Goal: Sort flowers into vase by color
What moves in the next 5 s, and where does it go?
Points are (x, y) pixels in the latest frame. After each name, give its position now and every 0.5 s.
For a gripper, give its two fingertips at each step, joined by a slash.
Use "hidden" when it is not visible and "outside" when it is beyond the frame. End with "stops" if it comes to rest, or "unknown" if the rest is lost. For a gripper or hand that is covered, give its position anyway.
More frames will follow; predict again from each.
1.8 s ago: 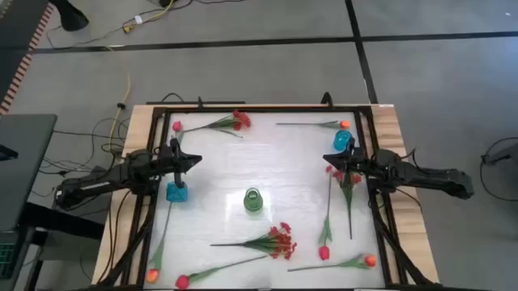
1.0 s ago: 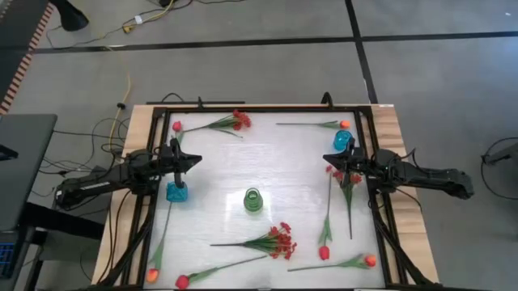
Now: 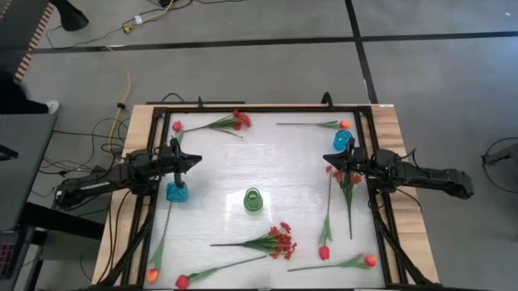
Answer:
robot's left gripper: (202, 158)/(202, 158) (202, 158)/(202, 158) (202, 156)/(202, 157) (202, 149)/(202, 150) (221, 147)/(221, 147) (227, 149)/(227, 152) (227, 147)/(228, 153) (229, 149)/(229, 156) (230, 181)/(228, 192) (240, 226)/(237, 235) (245, 237)/(243, 246)
robot's right gripper: (323, 157)/(323, 156) (323, 157)/(323, 156) (323, 157)/(323, 156) (326, 152)/(326, 151) (317, 153)/(317, 151) (320, 177)/(320, 172) (326, 204)/(322, 196) (328, 210)/(322, 203) (321, 208)/(315, 200) (320, 209)/(316, 201) (322, 212)/(317, 204)

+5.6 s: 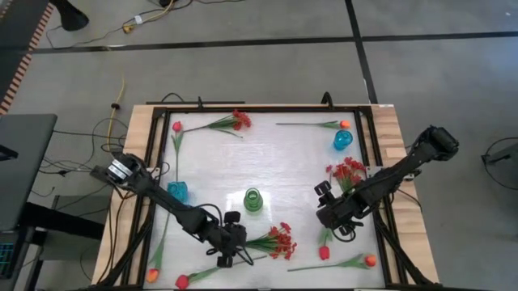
red flower bouquet: (266, 242) (268, 244) (271, 247) (250, 217) (224, 179) (204, 164) (202, 163) (203, 163) (202, 162) (191, 158) (180, 153)
robot's left gripper: (244, 240)/(243, 249) (244, 241)/(243, 246) (249, 244)/(249, 244) (244, 224)/(244, 225) (213, 187)/(213, 187) (192, 176)/(192, 177) (189, 176)/(189, 176) (191, 177)/(191, 177) (189, 175)/(189, 175) (184, 167)/(184, 167) (179, 166)/(179, 166)
robot's right gripper: (324, 215)/(319, 207) (324, 215)/(319, 207) (324, 215)/(319, 207) (324, 215)/(319, 207) (322, 216)/(317, 207) (321, 215)/(316, 206) (321, 215)/(316, 207) (321, 215)/(316, 207) (321, 215)/(316, 207) (314, 212)/(310, 203) (300, 205)/(298, 196)

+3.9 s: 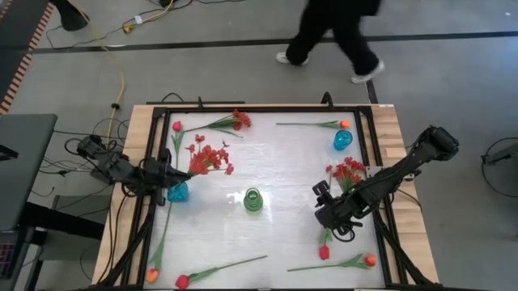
red flower bouquet: (204, 163) (193, 159) (182, 154) (167, 151) (161, 147) (185, 146) (211, 140) (231, 130) (234, 125) (225, 123) (216, 121)
robot's left gripper: (191, 177)/(191, 177) (184, 169)/(184, 169) (179, 166)/(179, 166) (181, 165)/(181, 165) (177, 163)/(177, 163) (203, 159)/(203, 159) (223, 163)/(223, 164) (233, 144)/(233, 145) (240, 129)/(240, 129) (234, 142)/(234, 142) (220, 143)/(220, 143)
robot's right gripper: (321, 215)/(316, 207) (318, 213)/(313, 205) (301, 206)/(298, 196) (298, 205)/(298, 195) (291, 204)/(291, 194) (287, 187)/(289, 178) (287, 186)/(288, 177) (288, 190)/(289, 181) (289, 193)/(292, 184) (262, 160)/(265, 150) (231, 152)/(233, 141)

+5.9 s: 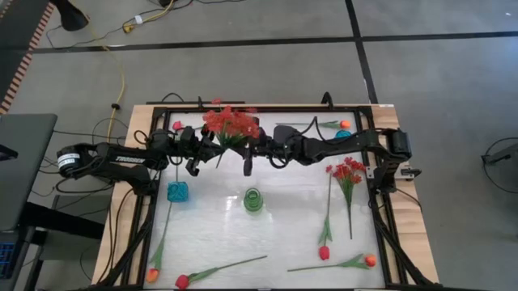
red flower bouquet: (229, 130) (227, 134) (227, 134) (227, 133) (226, 133) (216, 136) (205, 141) (172, 151) (164, 144) (168, 141) (170, 142)
robot's left gripper: (226, 150)/(225, 151) (228, 156)/(225, 161) (226, 152)/(224, 158) (228, 153)/(226, 159) (227, 151)/(226, 156) (226, 153)/(226, 153) (217, 154)/(217, 154) (183, 167)/(183, 167) (179, 170)/(179, 170) (181, 165)/(181, 166) (184, 170)/(184, 170)
robot's right gripper: (223, 144)/(224, 141) (224, 145)/(224, 145) (224, 147)/(225, 146) (224, 144)/(224, 143) (224, 145)/(224, 144) (224, 147)/(224, 145) (224, 158)/(226, 143) (226, 168)/(228, 152) stops

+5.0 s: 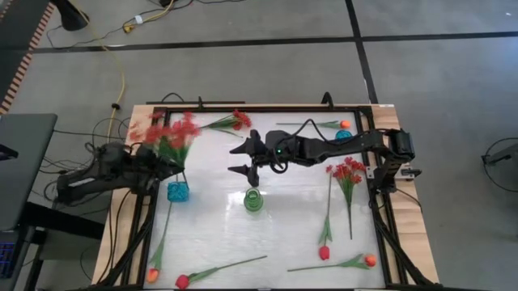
red flower bouquet: (170, 142) (174, 150) (174, 156) (170, 161) (167, 165) (163, 169) (171, 164) (176, 162) stops
robot's left gripper: (184, 170)/(184, 170) (188, 176)/(188, 176) (186, 180)/(186, 180) (177, 181)/(177, 181) (176, 183)/(176, 183) (176, 184)/(176, 184) (177, 180)/(177, 180) stops
robot's right gripper: (228, 168)/(230, 152) (230, 164)/(232, 148) (231, 160)/(233, 144) (231, 161)/(233, 145) (231, 162)/(233, 147) (228, 162)/(230, 147) (203, 177)/(202, 159) (196, 182)/(194, 165) (194, 179)/(193, 161) (191, 172)/(191, 157) (183, 177)/(182, 162)

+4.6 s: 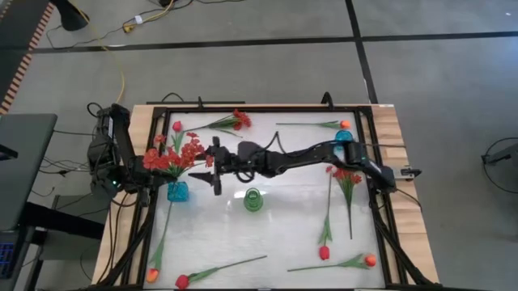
robot's left gripper: (178, 179)/(178, 179) (178, 179)/(178, 179) (178, 178)/(178, 178) (178, 178)/(178, 178) (178, 178)/(178, 178) (178, 175)/(177, 180) (171, 166)/(170, 174) (170, 166)/(169, 173) (169, 166)/(168, 173) stops
robot's right gripper: (188, 176)/(188, 161) (183, 176)/(182, 161) (182, 175)/(181, 159) (175, 179)/(174, 164) (174, 175)/(174, 167) (174, 169)/(174, 169) (174, 169)/(174, 168) (176, 176)/(175, 174) (176, 177)/(175, 172) (180, 182)/(180, 167) (197, 177)/(195, 159)

